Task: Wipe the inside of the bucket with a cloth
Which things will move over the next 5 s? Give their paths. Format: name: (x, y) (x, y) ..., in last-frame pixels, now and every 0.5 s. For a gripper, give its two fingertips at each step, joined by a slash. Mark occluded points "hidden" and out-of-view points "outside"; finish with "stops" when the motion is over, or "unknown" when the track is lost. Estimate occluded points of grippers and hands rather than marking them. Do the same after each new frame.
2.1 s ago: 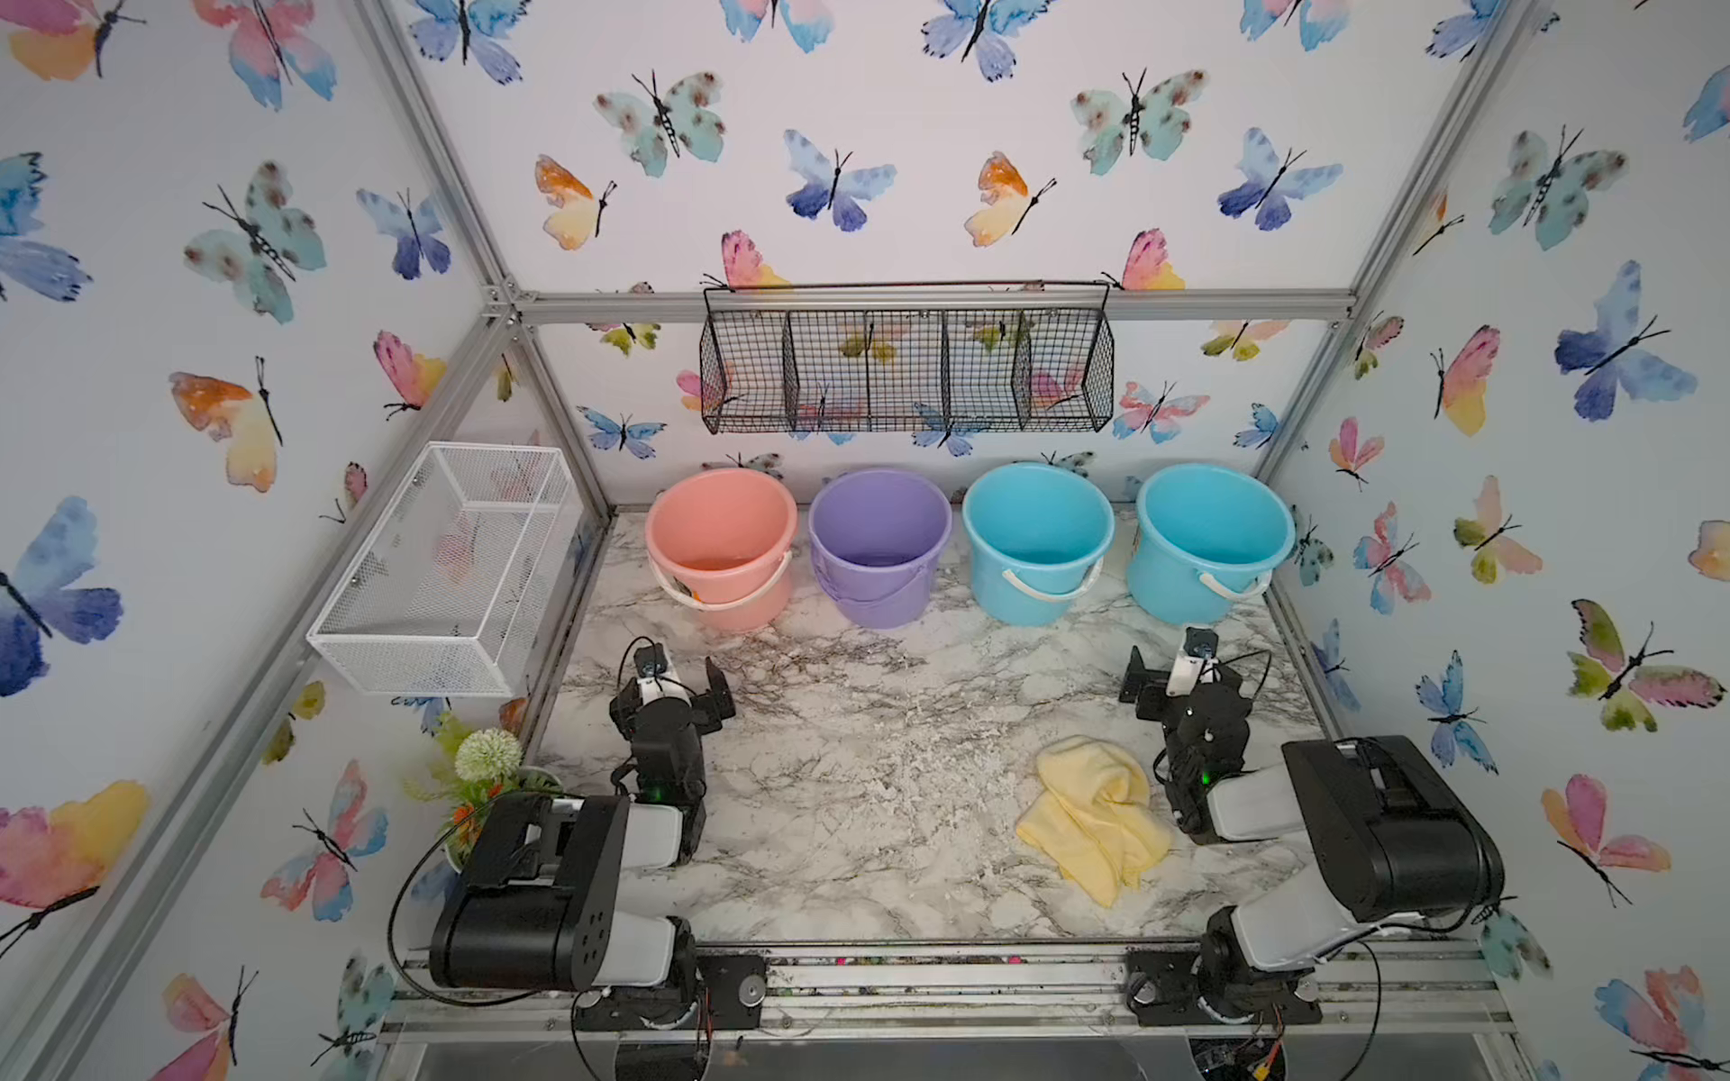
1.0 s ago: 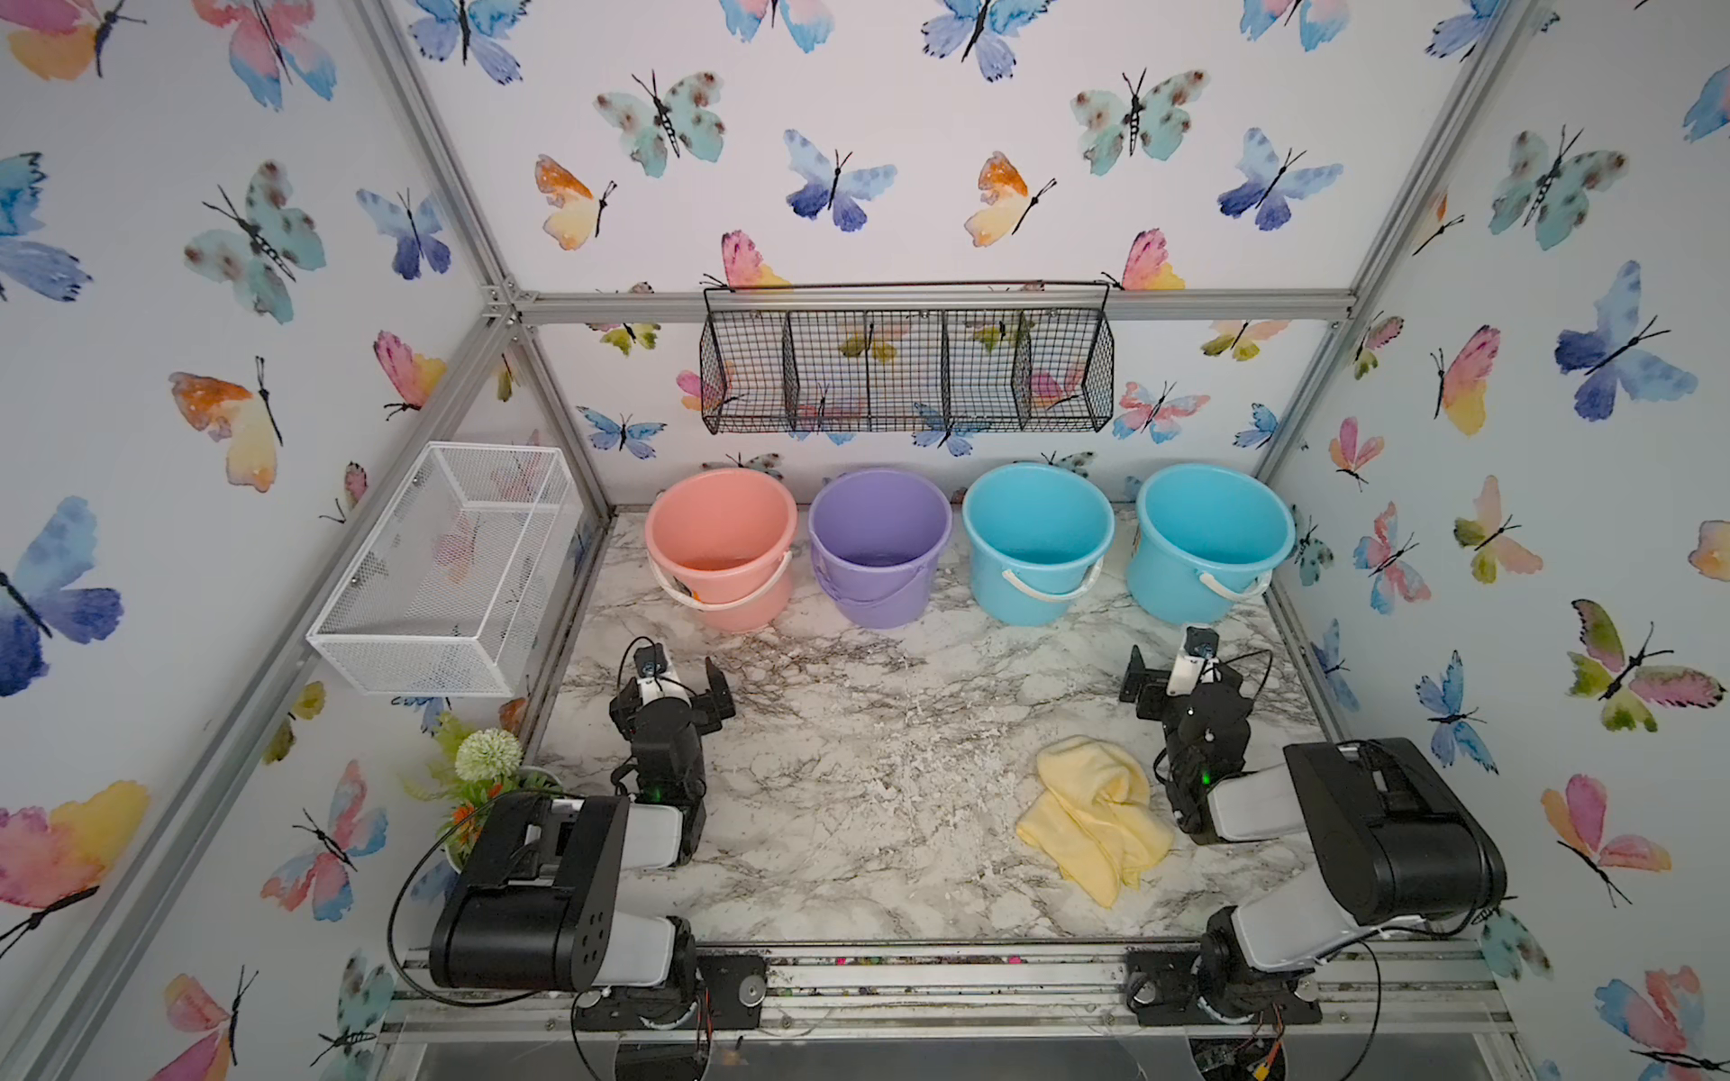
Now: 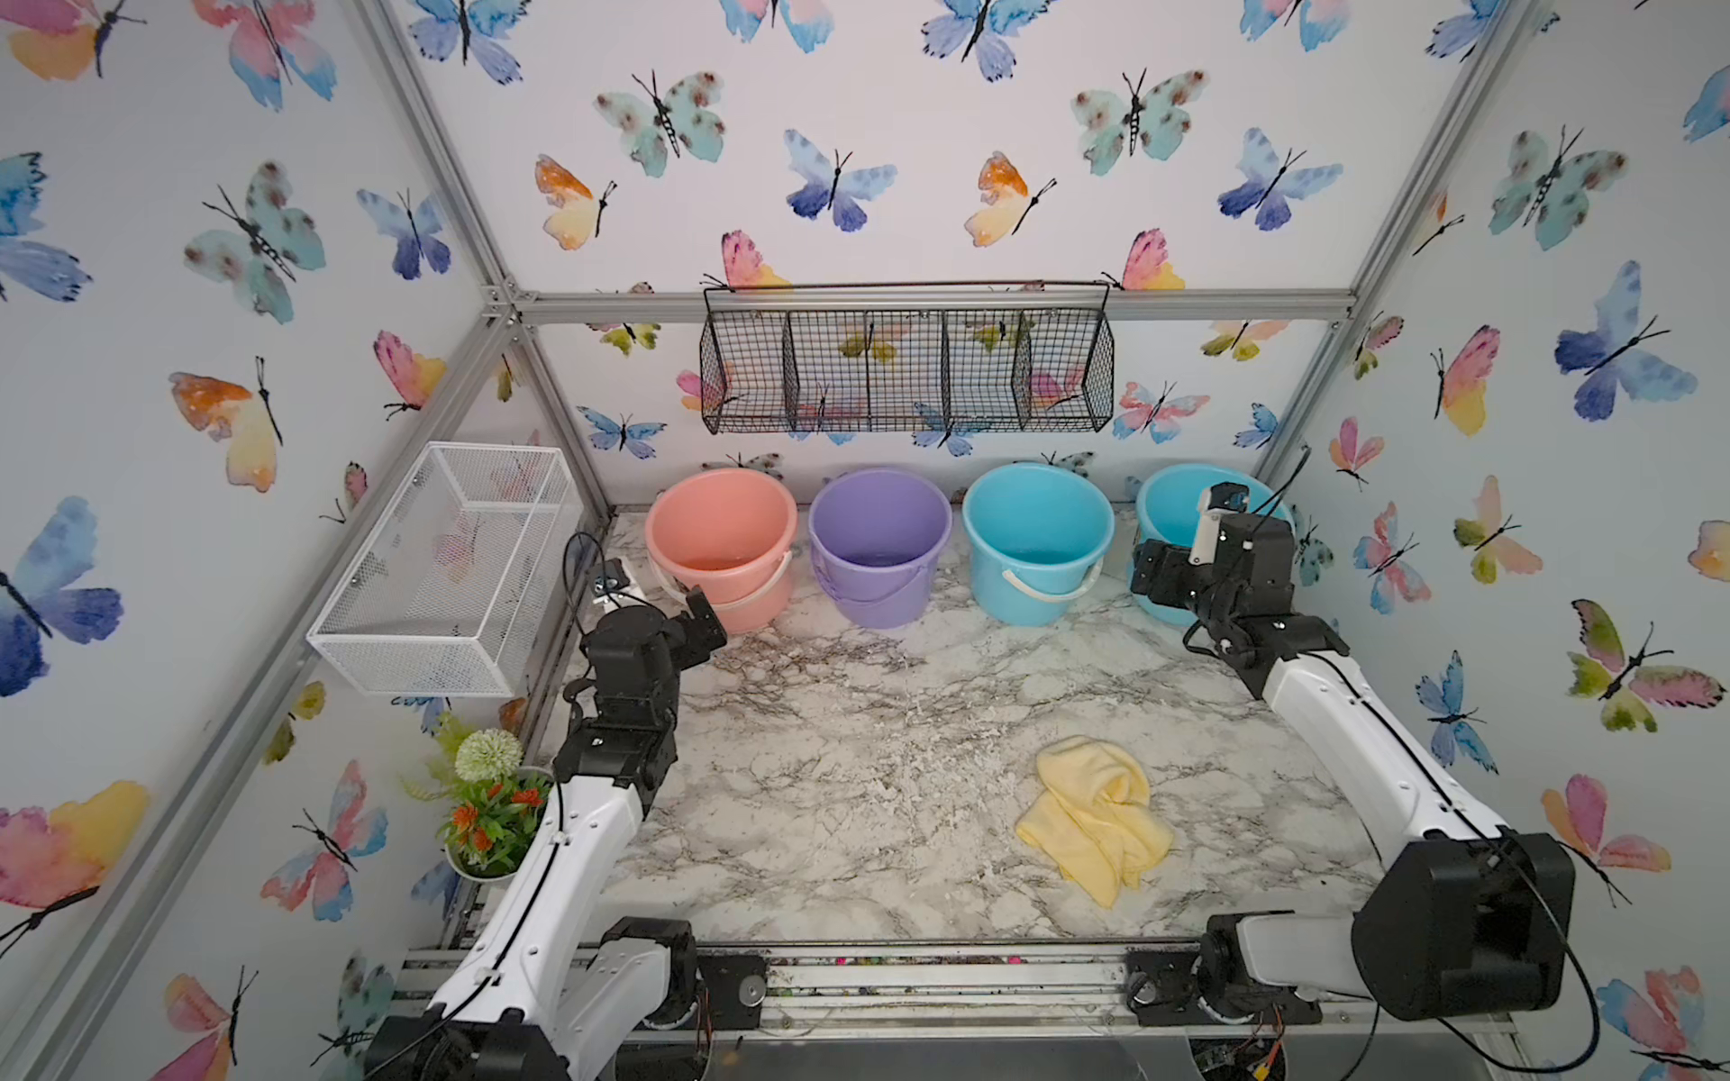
light blue bucket: (1206, 543) (1206, 543) (1206, 543) (1206, 544) (1210, 549) (1227, 534) (1231, 505) (1100, 600) (969, 694) (902, 740) (895, 743)
robot's left gripper: (624, 621)/(697, 594) (658, 602)/(730, 585) (667, 625)/(738, 610) (666, 621)/(737, 606) (665, 620)/(737, 605) (665, 620)/(737, 605) (664, 618)/(736, 604) (662, 597)/(735, 579) (658, 604)/(731, 584) (666, 618)/(738, 596) (670, 615)/(740, 594)
robot's right gripper: (1139, 550)/(1200, 562) (1283, 548)/(1334, 576) (1278, 550)/(1317, 584) (1255, 557)/(1282, 585) (1265, 559)/(1277, 572) (1288, 549)/(1294, 557) (1319, 481)/(1327, 488) (1089, 529)/(1097, 533) (968, 691)/(977, 692) (963, 700)/(979, 703) (959, 652)/(986, 656)

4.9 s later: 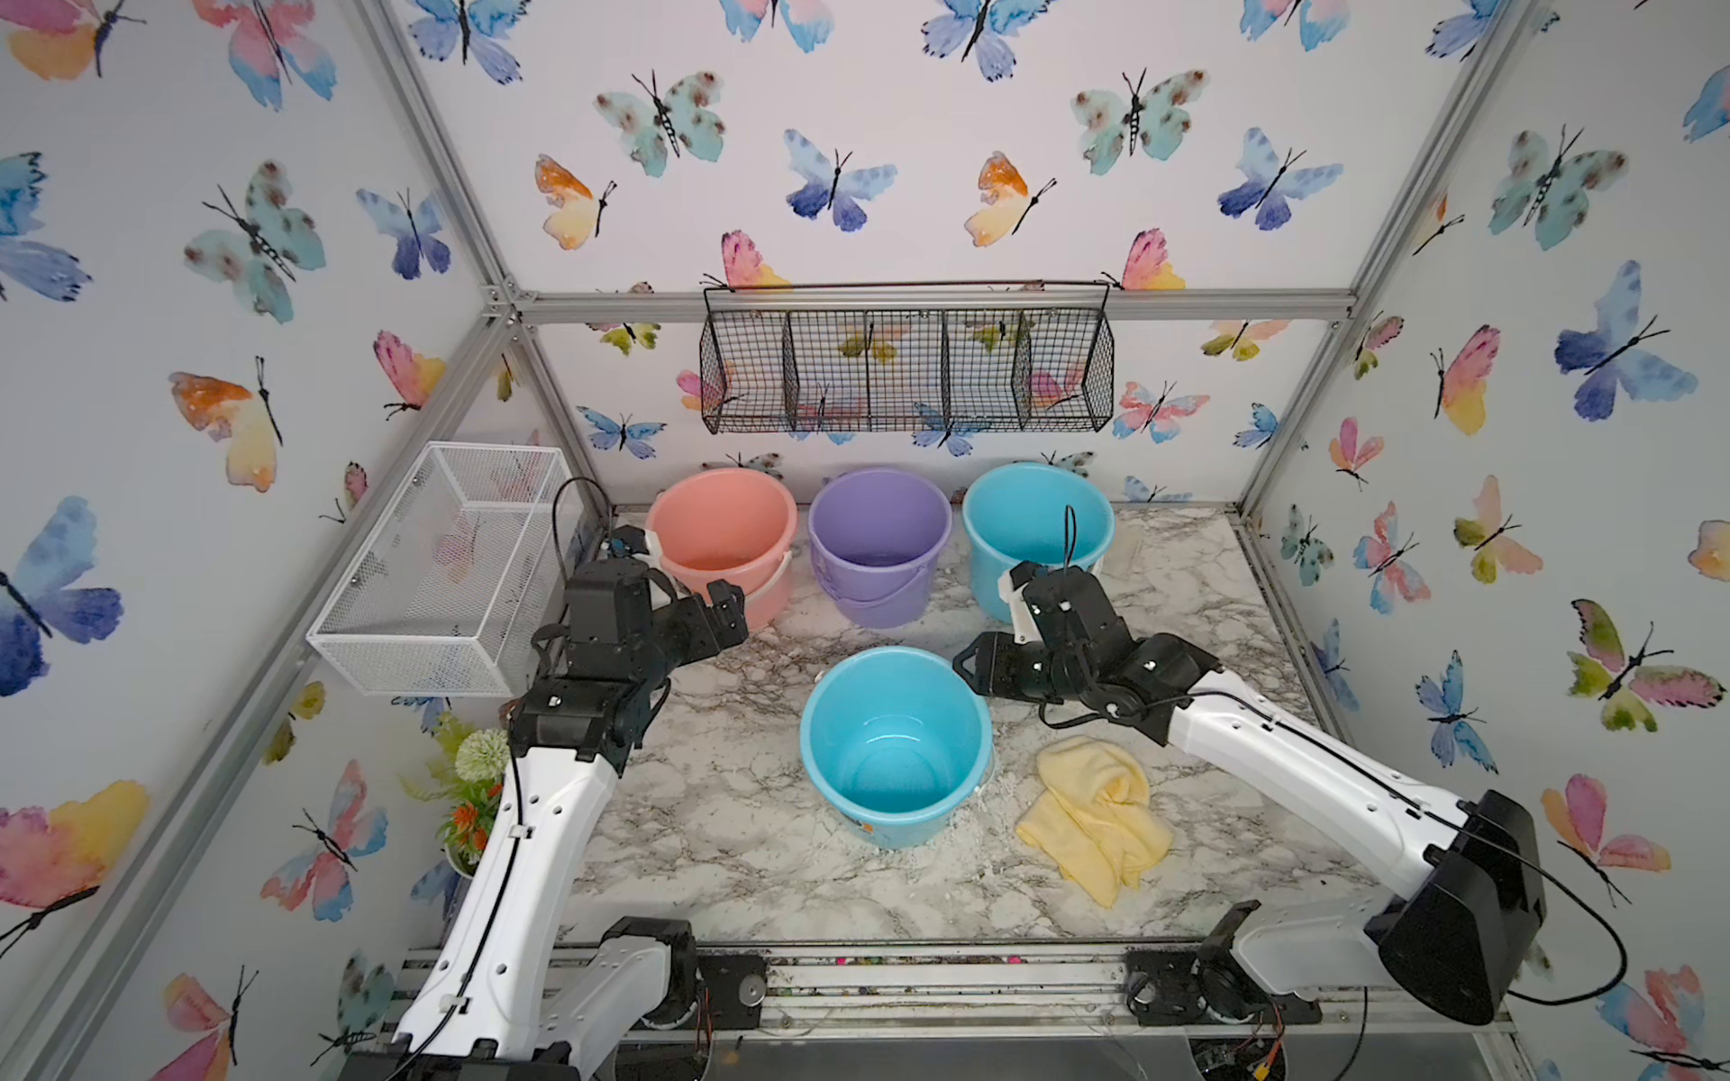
yellow cloth: (1092, 822) (1092, 822) (1092, 822) (1092, 824) (1087, 773) (1025, 674) (967, 677) (911, 748) (898, 773) (887, 759) (905, 781)
robot's left gripper: (670, 615)/(740, 594) (682, 613)/(751, 593) (726, 635)/(792, 620) (762, 707)/(819, 696) (787, 740)/(821, 733) (817, 738)/(821, 737) (822, 734)/(826, 733) (824, 730)/(829, 729) stops
robot's right gripper: (953, 667)/(978, 671) (1046, 666)/(1089, 674) (1069, 783)/(1136, 811) (1095, 813)/(1126, 827) (1102, 764)/(1107, 766) (1081, 645)/(1086, 646) (929, 670)/(934, 669) (908, 758)/(911, 756) (902, 795)/(905, 793) (905, 785)/(908, 782) (945, 794)/(948, 791)

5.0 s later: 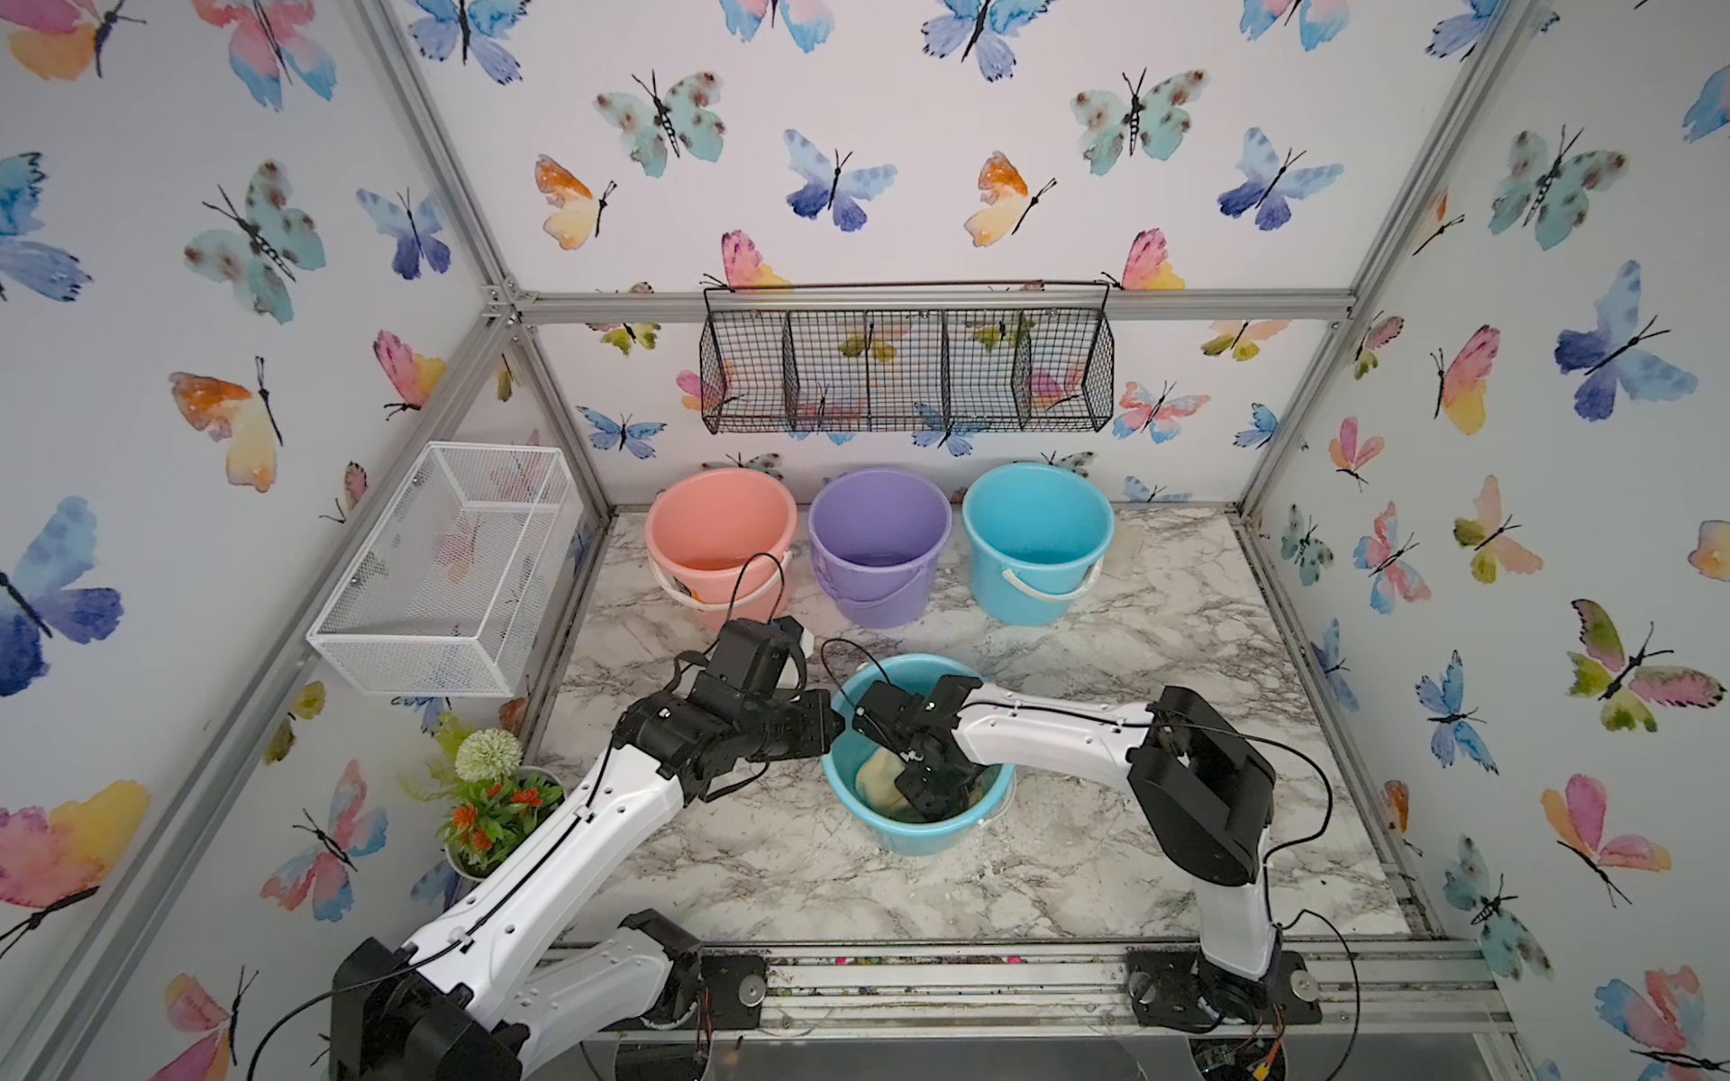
yellow cloth: (905, 781) (897, 783) (898, 777) (914, 773) (929, 787) (908, 788) (902, 770) (902, 748) (893, 753) (892, 740) (900, 705)
robot's left gripper: (832, 723)/(837, 723) (836, 728)/(841, 728) (837, 719)/(843, 719) (834, 715)/(840, 715) (839, 730)/(844, 730) (836, 730)/(842, 730) (851, 714)/(856, 714) (854, 684)/(860, 686) (847, 698)/(853, 700) stops
robot's right gripper: (945, 794)/(948, 791) (901, 852)/(904, 850) (882, 805)/(885, 803) (937, 750)/(940, 748) (958, 808)/(960, 805) (896, 837)/(899, 834) (893, 782)/(896, 779) (925, 706)/(929, 704) (913, 746)/(916, 744) (882, 755)/(885, 753) (913, 687)/(916, 685)

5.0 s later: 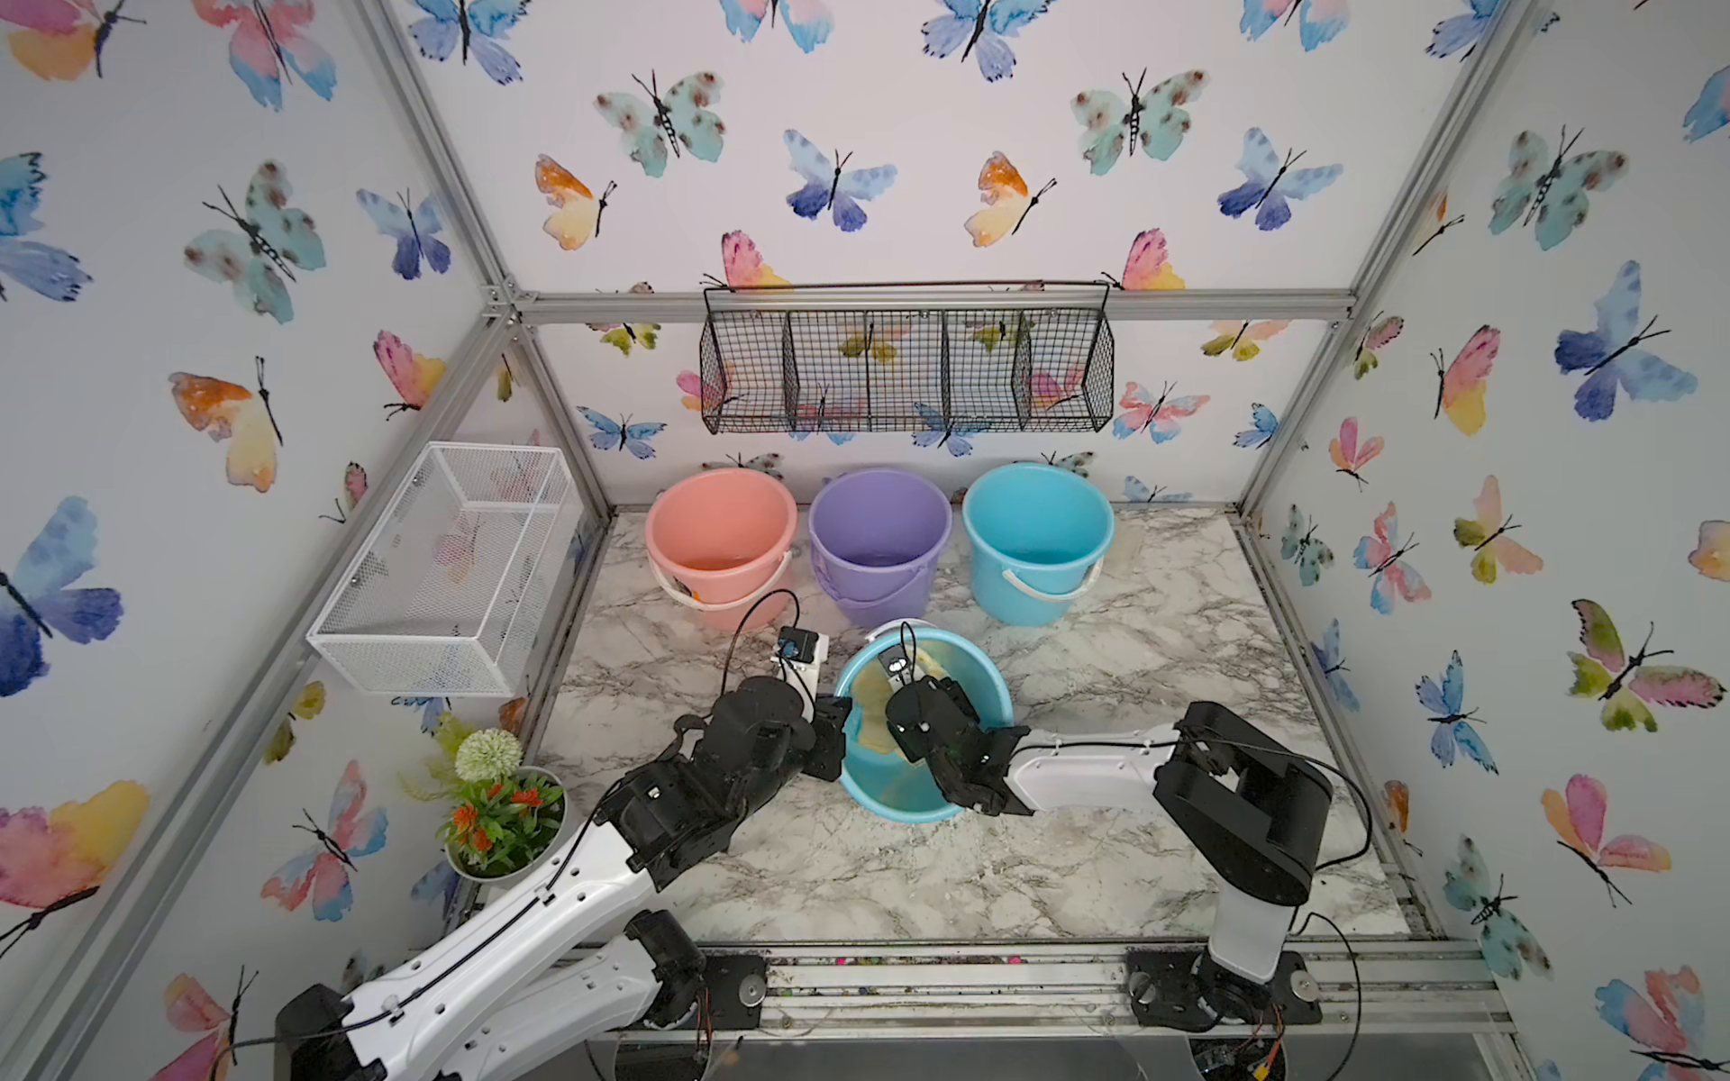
yellow cloth: (900, 705) (900, 739) (884, 750) (881, 730) (896, 713) (908, 724) (896, 725) stops
robot's right gripper: (913, 687)/(916, 685) (926, 730)/(929, 727) (888, 779)/(890, 776) (862, 742)/(865, 740) (907, 691)/(910, 689) (926, 730)/(929, 728) (904, 707)/(908, 706) (878, 699)/(881, 697) (856, 704)/(859, 702) (863, 738)/(866, 736) (854, 752)/(857, 751)

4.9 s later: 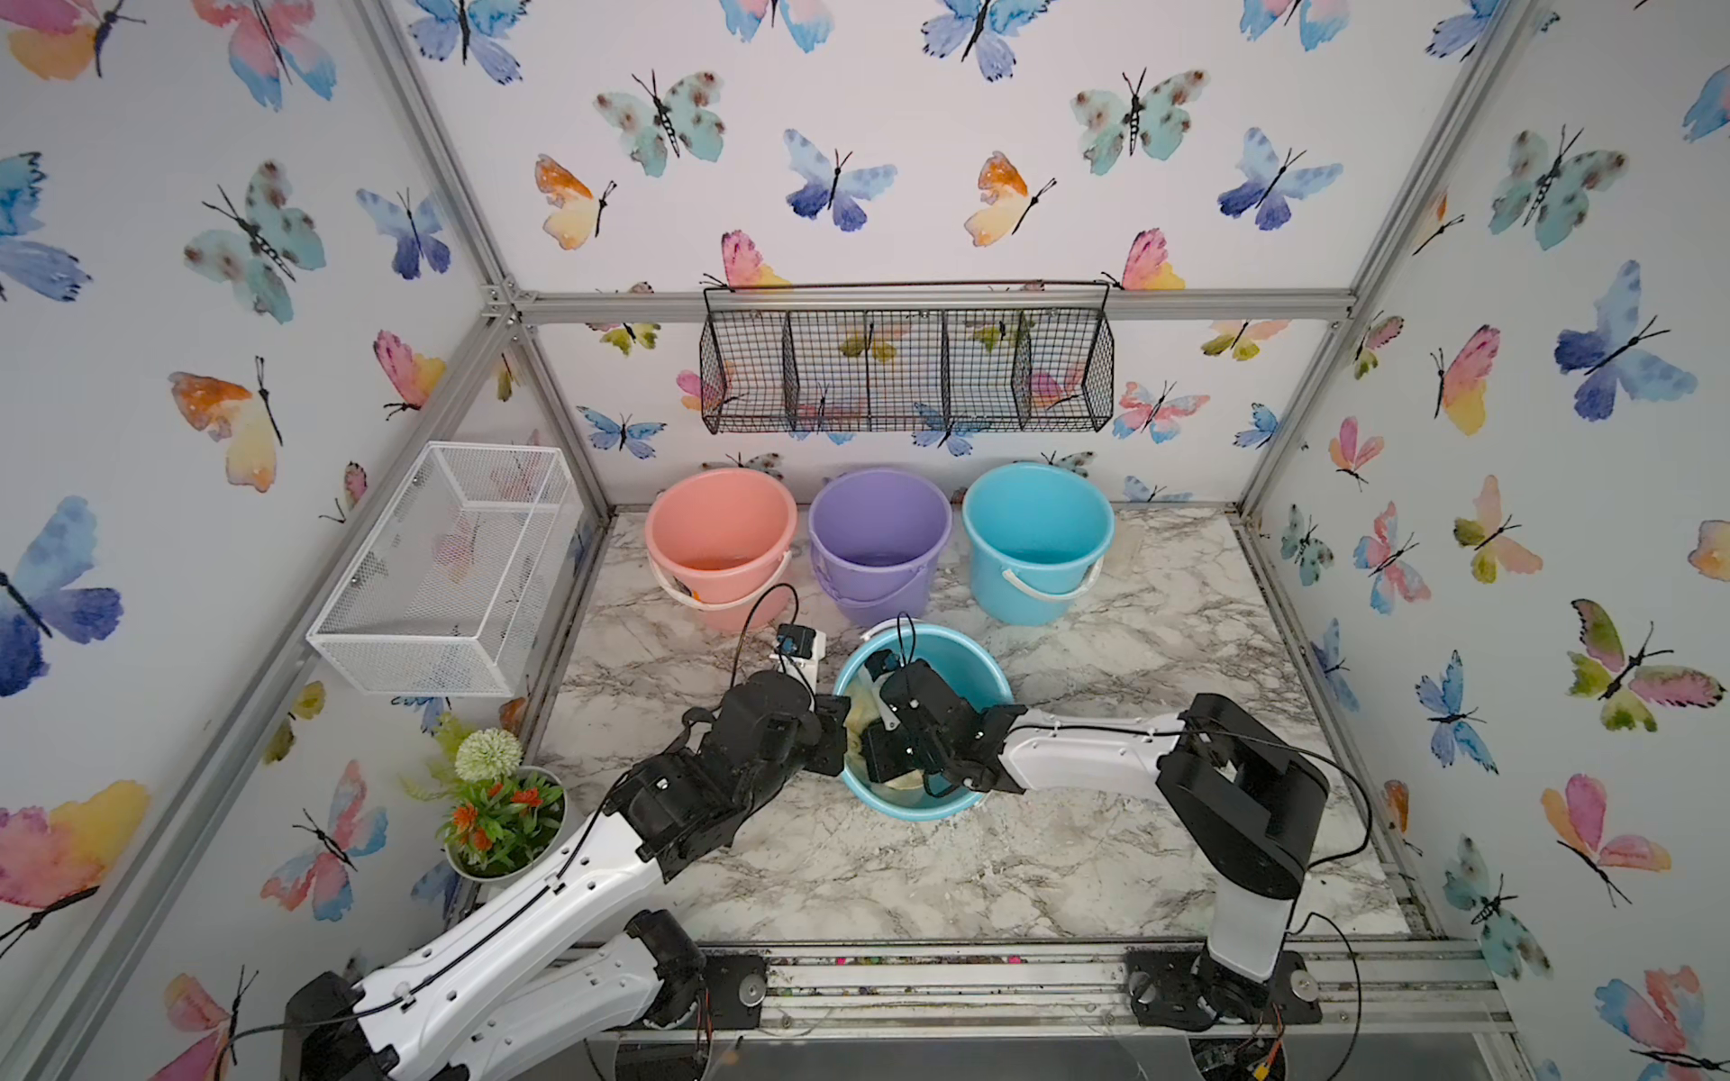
yellow cloth: (887, 730) (887, 751) (892, 754) (873, 740) (880, 748) (909, 770) (923, 776) (913, 763) (904, 751) (913, 754) (933, 759)
robot's right gripper: (854, 749)/(857, 747) (862, 752)/(864, 751) (861, 782)/(864, 782) (842, 769)/(845, 769) (854, 777)/(857, 777) (897, 803)/(900, 803) (919, 814)/(922, 813) (904, 790)/(908, 789) (912, 775)/(915, 773) (917, 766)/(921, 764) (963, 779)/(967, 777)

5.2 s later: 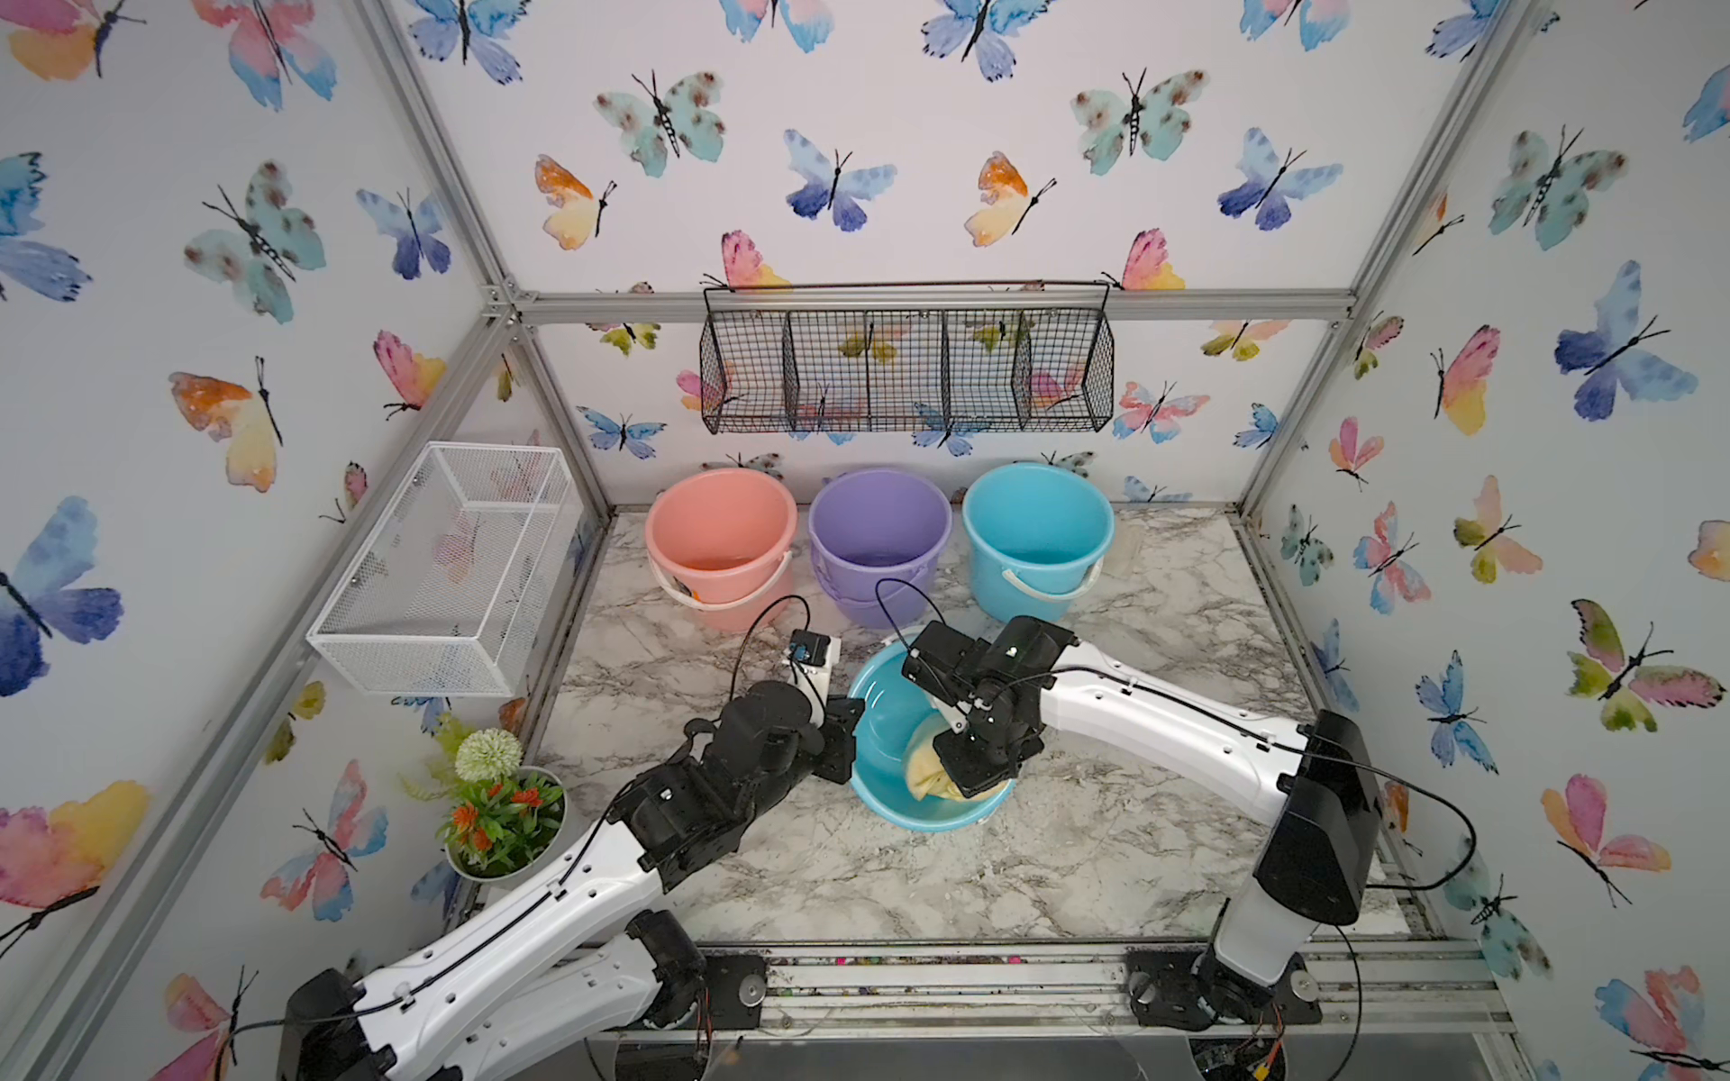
robot's right gripper: (975, 781)/(978, 779) (953, 767)/(956, 765) (934, 751)/(937, 749) (959, 753)/(963, 751) (975, 747)/(979, 744) (954, 762)/(957, 760) (962, 747)/(965, 744) (991, 745)/(992, 741) (980, 760)/(980, 755) (942, 757)/(943, 753) (960, 732)/(960, 728)

